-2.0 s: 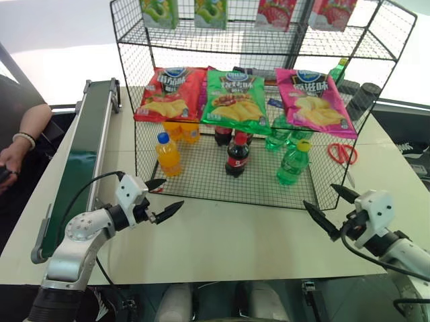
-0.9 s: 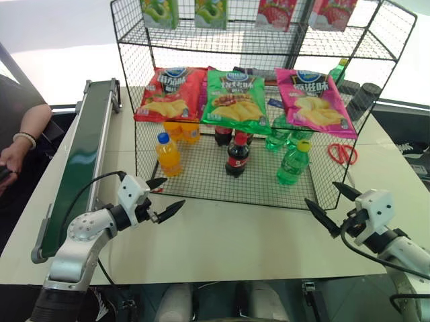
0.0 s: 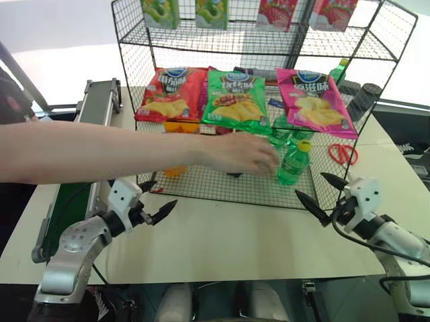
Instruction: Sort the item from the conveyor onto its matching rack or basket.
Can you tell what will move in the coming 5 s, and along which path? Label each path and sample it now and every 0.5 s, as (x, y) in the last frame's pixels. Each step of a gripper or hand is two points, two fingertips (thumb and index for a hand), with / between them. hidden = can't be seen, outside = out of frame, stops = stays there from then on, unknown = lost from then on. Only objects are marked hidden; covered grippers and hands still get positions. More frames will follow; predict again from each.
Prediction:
green soda bottle with yellow cap: (294, 163) (292, 163) (259, 168) (16, 89) (39, 81) (78, 77) (82, 82) (78, 92) (75, 103) (71, 114) (67, 128)
left gripper: (158, 181)/(178, 199) (156, 178)/(177, 196) (157, 174)/(178, 193) (155, 172)/(177, 189) (119, 170)/(147, 179) (76, 169)/(109, 168) (69, 171)/(101, 168) (69, 168)/(103, 166) (60, 172)/(94, 168) (58, 175)/(92, 169) (56, 178)/(90, 172)
right gripper: (295, 190)/(320, 172) (290, 190)/(314, 172) (288, 187)/(313, 169) (284, 181)/(308, 164) (272, 182)/(295, 164) (258, 183)/(279, 164) (252, 177)/(275, 160) (234, 203)/(253, 180) (224, 213)/(241, 187) (220, 217)/(236, 190) (219, 219)/(235, 193)
hand on the left: outside outside outside (42, 173)/(26, 197) (26, 172)/(21, 182) (10, 170)/(18, 176) (17, 170)/(4, 181) (17, 172)/(8, 185) (7, 169)/(2, 186) stops
hand on the right: (270, 149)/(279, 160) (304, 147)/(327, 152) (263, 148)/(273, 138) outside outside (34, 72)/(41, 54) outside outside outside outside outside

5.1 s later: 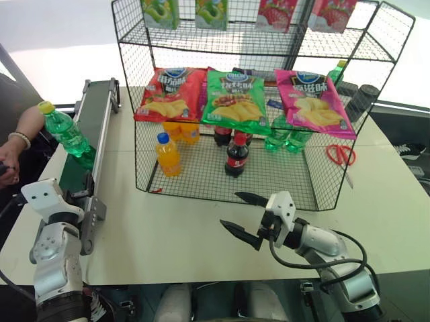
green soda bottle with yellow cap: (66, 131) (59, 146) (52, 161) (53, 170) (89, 149) (155, 159) (210, 175) (242, 179) (261, 171) (286, 167) (293, 162)
left gripper: (55, 179)/(89, 172) (51, 178)/(84, 172) (46, 177)/(78, 170) (48, 173)/(80, 166) (81, 156)/(116, 153) (149, 163)/(176, 171) (208, 171)/(225, 193) (229, 175)/(242, 202) (218, 174)/(232, 200) (217, 173)/(231, 200) (222, 172)/(237, 201)
right gripper: (219, 219)/(234, 193) (218, 220)/(233, 193) (217, 219)/(233, 192) (218, 217)/(234, 190) (226, 206)/(242, 181) (226, 200)/(242, 174) (223, 196)/(240, 171) (229, 190)/(249, 168) (247, 179)/(271, 165) (272, 168)/(299, 164) (282, 161)/(308, 163)

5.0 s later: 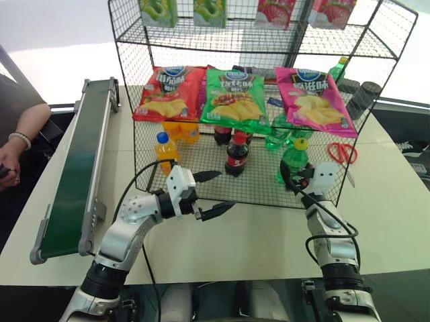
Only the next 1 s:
left gripper: (222, 172)/(237, 201) (222, 174)/(236, 203) (199, 174)/(214, 200)
right gripper: (282, 161)/(308, 163) (282, 165)/(313, 164) (286, 183)/(316, 174)

